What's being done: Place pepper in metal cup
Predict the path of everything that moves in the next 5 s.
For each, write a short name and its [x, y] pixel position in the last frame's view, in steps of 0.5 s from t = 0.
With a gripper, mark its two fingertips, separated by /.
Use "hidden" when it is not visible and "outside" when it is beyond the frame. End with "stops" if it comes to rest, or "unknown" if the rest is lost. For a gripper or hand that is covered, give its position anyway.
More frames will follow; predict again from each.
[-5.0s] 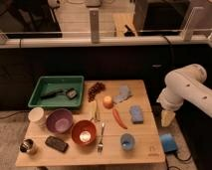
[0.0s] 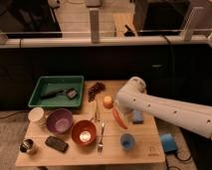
robot's right gripper: [127, 120]/[113, 102] [124, 119]/[109, 102] [122, 118]/[107, 102] [121, 118]/[107, 103] [121, 118]/[106, 103] [121, 118]/[106, 103] [122, 118]/[106, 105] [123, 118]/[108, 105] [124, 119]/[108, 106] [125, 119]/[109, 107] [126, 119]/[110, 107]

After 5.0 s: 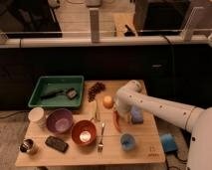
red chili pepper: [116, 121] [114, 120] [112, 119] [110, 117] [108, 116] [106, 115] [104, 114] [102, 112] [100, 111] [97, 110] [95, 108]
robot's right gripper: [126, 119]/[110, 107] [123, 118]/[114, 111] [122, 118]/[114, 112] [118, 111]/[116, 110] [113, 110]/[111, 109] [108, 109]/[107, 109] [104, 107]/[102, 106] [100, 104]/[99, 103] [99, 102]/[98, 101] [98, 100]/[97, 99] [95, 97]/[94, 97]

